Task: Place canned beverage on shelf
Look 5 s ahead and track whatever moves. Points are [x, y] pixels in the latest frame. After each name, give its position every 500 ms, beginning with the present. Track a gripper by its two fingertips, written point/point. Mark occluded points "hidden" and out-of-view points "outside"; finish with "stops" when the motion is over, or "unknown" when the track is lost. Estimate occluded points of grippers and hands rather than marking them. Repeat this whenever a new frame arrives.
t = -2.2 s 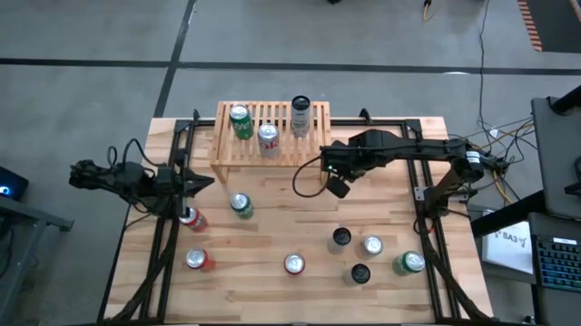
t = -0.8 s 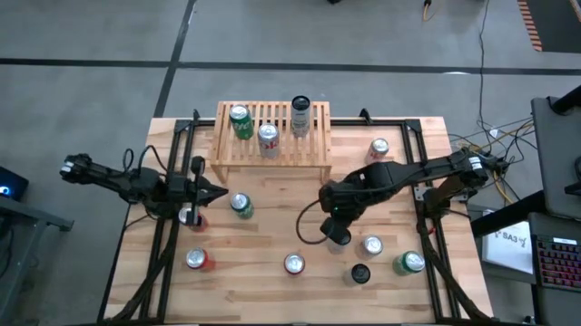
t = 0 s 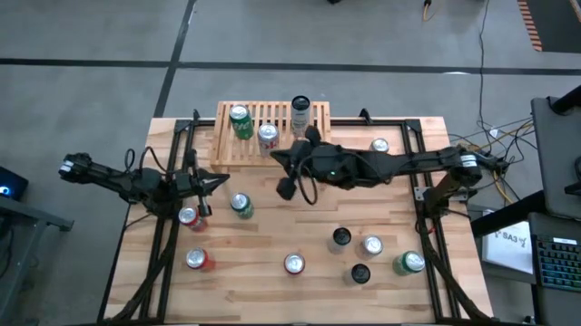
robot's left gripper: [230, 176]/[230, 176] [230, 175]/[230, 175] [230, 175]/[230, 175] [236, 179]/[236, 179] [240, 189]/[240, 189] [241, 191]/[241, 191] [239, 188]/[239, 188] [238, 184]/[238, 184] stops
robot's right gripper: [271, 153]/[271, 153] [269, 130]/[270, 130] [263, 151]/[263, 151] [261, 198]/[261, 198] [261, 201]/[261, 200] [276, 218]/[276, 218] [338, 212]/[338, 212] [350, 229]/[350, 229] [344, 234]/[350, 228] [338, 238]/[355, 224] [345, 240]/[362, 225]

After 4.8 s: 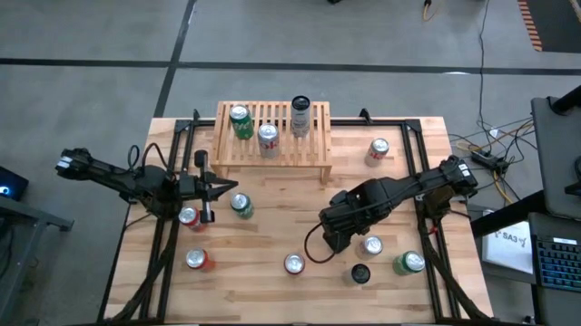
green soda can: [409, 264] [409, 264] [409, 264] [409, 264] hidden hidden hidden hidden hidden hidden [296, 202]
robot's left gripper: [238, 183]/[238, 183] [239, 184]/[239, 184] [239, 184]/[239, 184] [239, 184]/[239, 184] [239, 184]/[239, 184] [239, 184]/[239, 184] [239, 184]/[239, 184] [241, 185]/[241, 185] [243, 186]/[243, 186] [245, 187]/[245, 187] [250, 192]/[250, 200]
robot's right gripper: [342, 240]/[360, 226] [355, 239]/[371, 225] [379, 242]/[398, 232] [406, 262]/[422, 248] [409, 265]/[425, 251] [410, 271]/[423, 255] [407, 265]/[419, 250] [412, 252]/[423, 238] [378, 223]/[390, 208] [334, 196]/[343, 178] [301, 214]/[304, 194]

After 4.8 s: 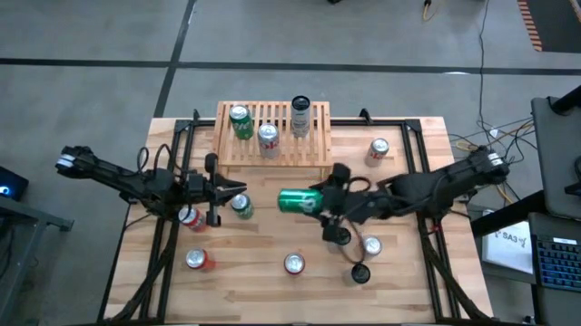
green soda can: [300, 201] [290, 203] [280, 205] [273, 206] [268, 201] [252, 184] [233, 159] [232, 145] [234, 145] stops
robot's left gripper: [246, 186]/[246, 188] [266, 196]/[265, 214] [275, 197]/[276, 221] [282, 196]/[284, 219] [278, 189]/[282, 207] [257, 173]/[263, 193] [238, 146]/[247, 162] [239, 136]/[247, 149] [242, 137]/[250, 150] [243, 138]/[253, 151] [240, 135]/[250, 146]
robot's right gripper: [305, 209]/[309, 188] [293, 217]/[295, 198] [285, 215]/[287, 195] [278, 216]/[281, 196] [274, 215]/[280, 187] [287, 203]/[294, 173] [296, 194]/[307, 168] [301, 171]/[315, 148] stops

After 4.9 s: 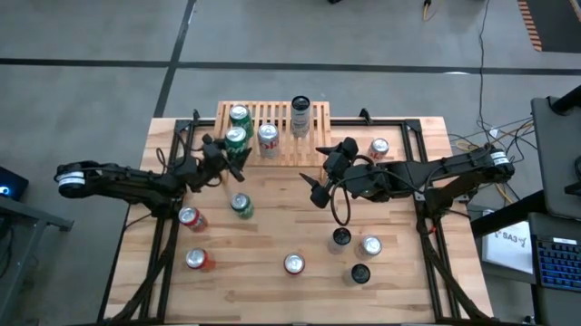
robot's left gripper: [241, 135]/[251, 147] [240, 135]/[252, 147] [240, 136]/[252, 148] [240, 136]/[252, 147] [238, 134]/[253, 148] [236, 135]/[250, 150] [229, 132]/[242, 148] [228, 131]/[241, 148] [226, 121]/[240, 140] [217, 126]/[228, 144] [223, 153]/[223, 154]

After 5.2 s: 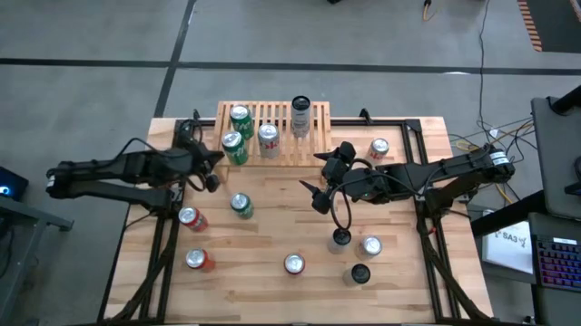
robot's left gripper: [224, 153]/[224, 154] [232, 151]/[232, 151] [232, 149]/[232, 149] [226, 144]/[226, 144] [228, 132]/[228, 132] [230, 135]/[230, 135] [236, 161]/[236, 161] [239, 173]/[239, 173] [238, 176]/[238, 176] [228, 174]/[228, 174] [223, 174]/[223, 174]
robot's right gripper: [301, 181]/[313, 157] [301, 181]/[313, 157] [301, 181]/[314, 157] [302, 182]/[314, 158] [302, 182]/[314, 158] [302, 181]/[314, 157] [300, 187]/[311, 162] [295, 193]/[303, 165] [287, 173]/[292, 159] [275, 149]/[276, 148] [269, 133]/[269, 133]

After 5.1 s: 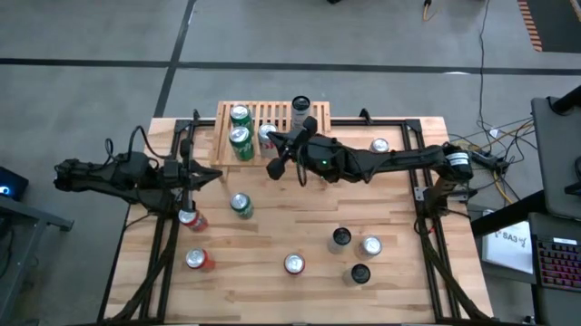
robot's left gripper: [223, 174]/[223, 174] [224, 174]/[224, 174] [224, 174]/[224, 174] [224, 174]/[224, 174] [224, 175]/[224, 175] [224, 175]/[224, 175] [224, 175]/[224, 175] [225, 174]/[225, 174] [247, 174]/[247, 174] [256, 157]/[256, 157] [259, 139]/[259, 139]
robot's right gripper: [268, 133]/[268, 133] [267, 133]/[267, 133] [267, 129]/[267, 129] [270, 135]/[270, 135] [270, 135]/[270, 135] [268, 128]/[268, 128] [271, 135]/[271, 135] [270, 135]/[271, 135] [285, 136]/[285, 136] [288, 150]/[288, 149] [286, 148]/[286, 148]

